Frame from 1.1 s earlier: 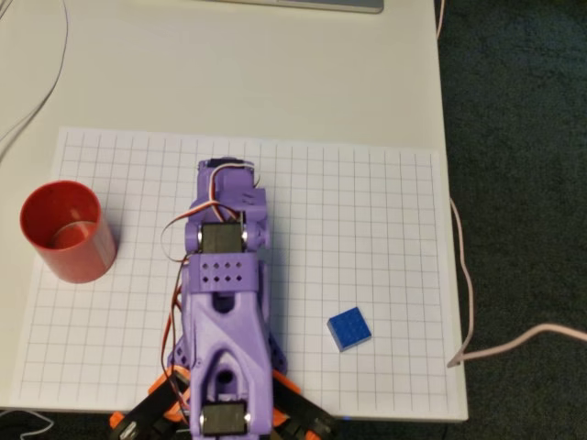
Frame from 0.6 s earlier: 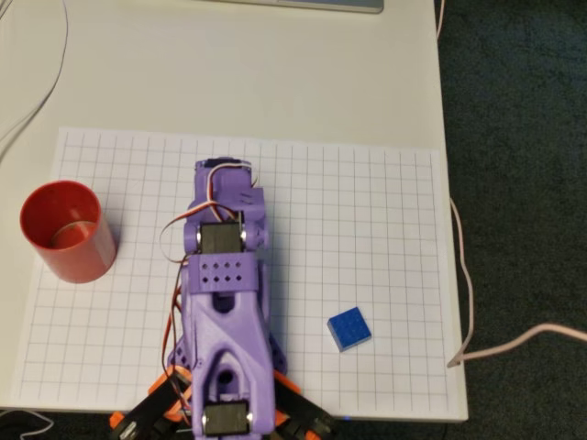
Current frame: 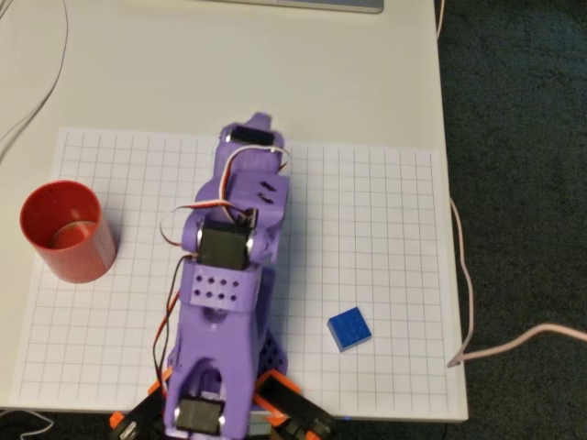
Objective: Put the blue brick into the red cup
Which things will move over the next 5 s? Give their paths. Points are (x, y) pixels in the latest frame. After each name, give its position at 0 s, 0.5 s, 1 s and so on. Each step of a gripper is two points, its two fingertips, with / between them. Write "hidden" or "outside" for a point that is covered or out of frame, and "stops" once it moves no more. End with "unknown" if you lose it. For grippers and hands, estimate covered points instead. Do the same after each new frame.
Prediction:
gripper: (268, 120)/(268, 120) (378, 138)/(378, 138) (423, 287)/(423, 287) (398, 303)/(398, 303) (374, 301)/(374, 301) (340, 301)/(340, 301) (345, 312)/(351, 316) (329, 318)/(342, 329) (326, 312)/(395, 369) (310, 317)/(367, 358) (325, 322)/(345, 336)

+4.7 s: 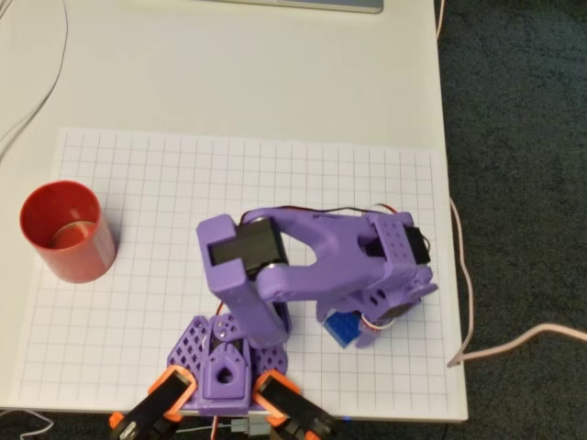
blue brick: (344, 326) (358, 328) hidden hidden (45, 185) (37, 204) (66, 227) (73, 232) stops
gripper: (318, 320)/(352, 343) (337, 326)/(357, 341) (382, 172)/(409, 166) (154, 110)/(161, 82) (77, 199)/(69, 172) (61, 224)/(49, 196) (69, 220)/(32, 143) (69, 205)/(61, 183) (231, 82)/(231, 82) (237, 110)/(237, 110) (234, 176)/(234, 176)

